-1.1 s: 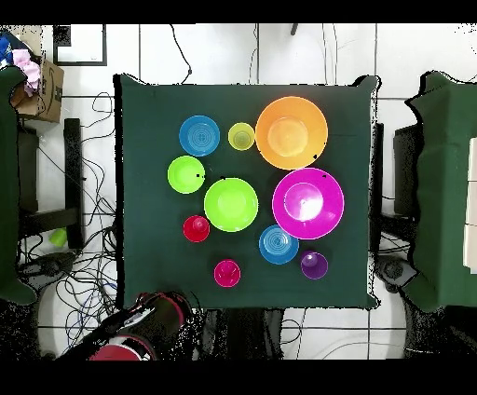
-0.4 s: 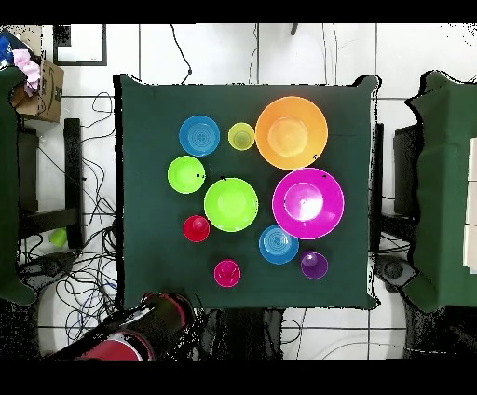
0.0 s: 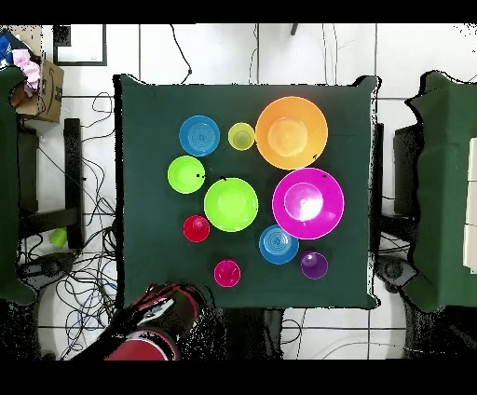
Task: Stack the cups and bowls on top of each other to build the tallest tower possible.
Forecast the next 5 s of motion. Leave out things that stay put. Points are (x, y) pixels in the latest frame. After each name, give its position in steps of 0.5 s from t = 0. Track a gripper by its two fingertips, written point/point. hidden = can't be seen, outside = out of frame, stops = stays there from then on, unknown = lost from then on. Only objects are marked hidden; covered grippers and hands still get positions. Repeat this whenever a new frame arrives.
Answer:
red plastic cup: (196, 229) (196, 229) (196, 229) (196, 229) (196, 229) (196, 229) (196, 229) (196, 230) (196, 235) (200, 243) (205, 244)
gripper: (171, 283)/(184, 284) (176, 274)/(189, 277) (160, 262)/(174, 265) (148, 245)/(162, 248) (162, 234)/(176, 238) (181, 230)/(194, 234) (181, 232)/(195, 236) (178, 235)/(191, 238) (183, 239)/(196, 242) (186, 245)/(199, 248) (189, 247)/(201, 250)

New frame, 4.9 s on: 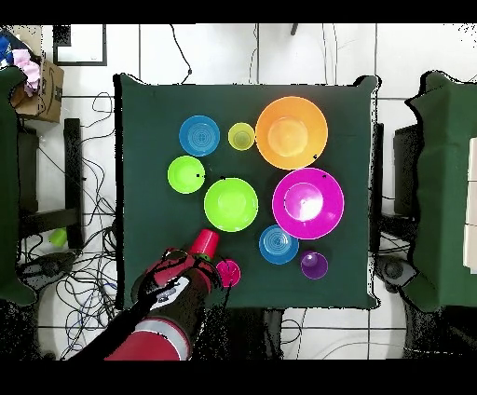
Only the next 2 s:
red plastic cup: (204, 244) (206, 240) (204, 237) (197, 236) (197, 239)
gripper: (188, 247)/(201, 250) (189, 241)/(202, 244) (186, 235)/(200, 239) (185, 231)/(199, 235) (186, 231)/(200, 235)

